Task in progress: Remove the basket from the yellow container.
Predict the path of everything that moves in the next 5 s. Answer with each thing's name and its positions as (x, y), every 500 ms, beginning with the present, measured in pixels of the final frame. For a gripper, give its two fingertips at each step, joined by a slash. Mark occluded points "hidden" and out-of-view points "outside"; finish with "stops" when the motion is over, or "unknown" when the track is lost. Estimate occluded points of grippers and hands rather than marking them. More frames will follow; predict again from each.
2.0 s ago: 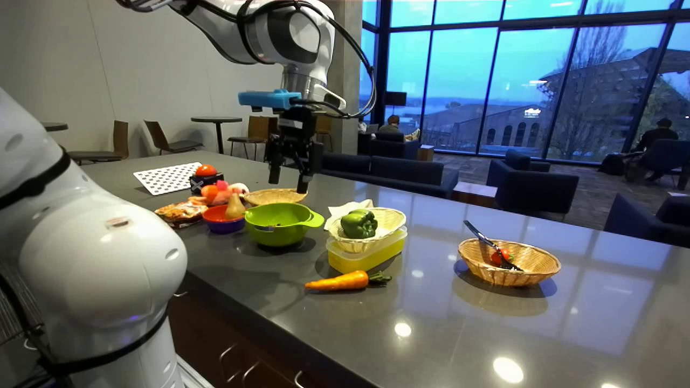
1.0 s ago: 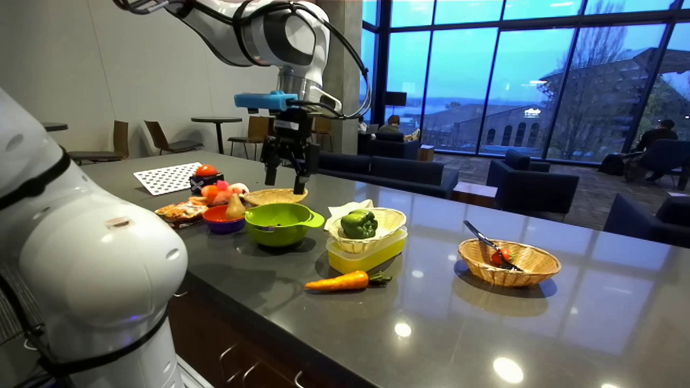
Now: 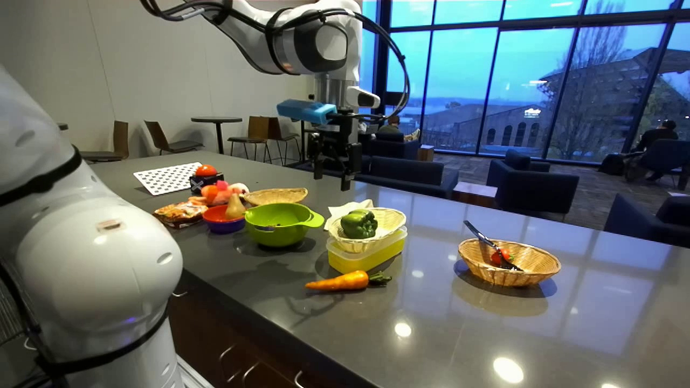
gripper: (346, 191)/(320, 181) (379, 196)/(354, 183) (394, 202)/(370, 190) (402, 214)/(378, 202) (406, 221)/(381, 209) (405, 233)/(381, 218) (408, 228)/(383, 214) (403, 235)/(379, 221) (393, 241)/(375, 226) (386, 238)/(380, 232) (385, 231)/(383, 230)

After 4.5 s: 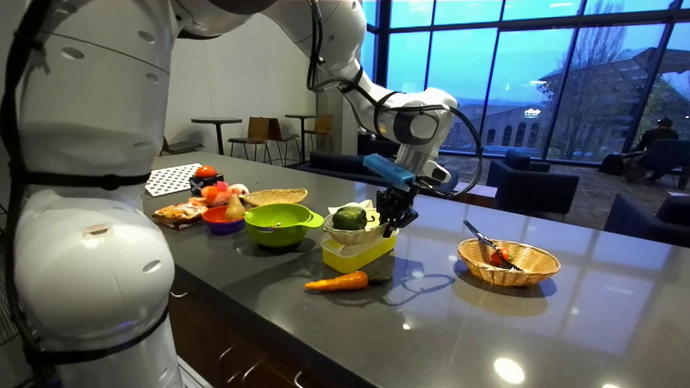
cream wicker basket: (357, 226) (359, 223) (361, 215) (359, 206) (353, 195) (359, 189) (373, 192) (385, 197) (398, 202) (413, 209) (427, 214)
green bell pepper: (349, 220) (352, 217) (353, 208) (350, 199) (347, 187) (353, 181) (368, 184) (382, 188) (395, 194) (408, 201) (421, 207)
gripper: (386, 237)/(381, 233) (385, 231)/(383, 229) (383, 214)/(381, 213) (381, 209)/(379, 207) (376, 196)/(374, 195) (386, 196)/(384, 193) (399, 204)/(397, 202) (414, 212)/(412, 208) (420, 218)/(419, 215) (426, 229)/(425, 226) (438, 236)/(437, 232)

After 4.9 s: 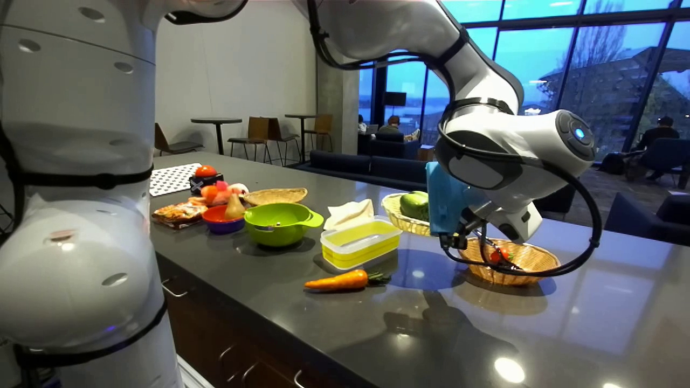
cream wicker basket: (425, 214) (439, 214) (451, 210) (446, 198) (429, 184) (417, 179) (413, 185) (409, 191) (410, 197) (410, 203) (411, 206)
green bell pepper: (419, 207) (433, 207) (444, 202) (439, 191) (423, 178) (414, 174) (410, 180) (408, 186) (408, 192) (409, 198) (410, 200)
gripper: (436, 236)/(436, 232) (442, 236)/(443, 233) (452, 231)/(452, 228) (448, 210)/(448, 207) (429, 190)/(428, 187) (419, 187)/(419, 185) (410, 195)/(410, 192) (411, 200)/(411, 198) (412, 209)/(412, 207) (411, 214)/(412, 212) (411, 215)/(412, 212)

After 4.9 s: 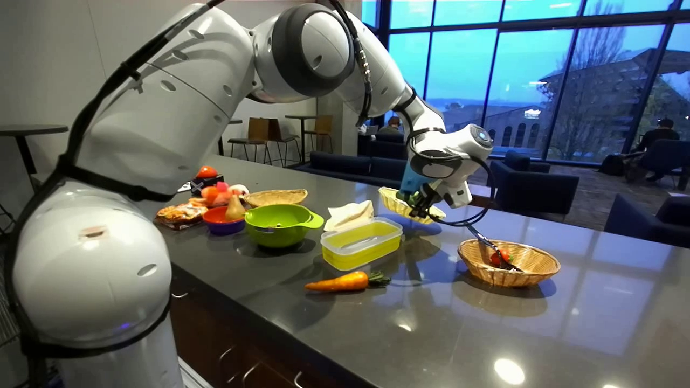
gripper: (411, 214)/(412, 212) (411, 215)/(412, 213) (412, 218)/(413, 216) (416, 223)/(417, 221) (419, 225)/(420, 222) (422, 224)/(422, 222) (422, 223)/(422, 221) (422, 223)/(422, 221) (422, 223)/(422, 221) (421, 224)/(422, 220) (421, 229)/(422, 214)

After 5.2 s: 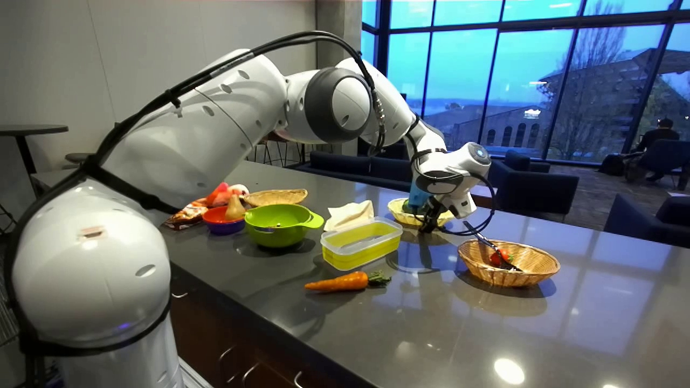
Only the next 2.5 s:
gripper: (421, 230)/(424, 211) (426, 232)/(428, 211) (430, 229)/(430, 208) (427, 225)/(426, 205) (418, 222)/(415, 202) (408, 224)/(405, 204)

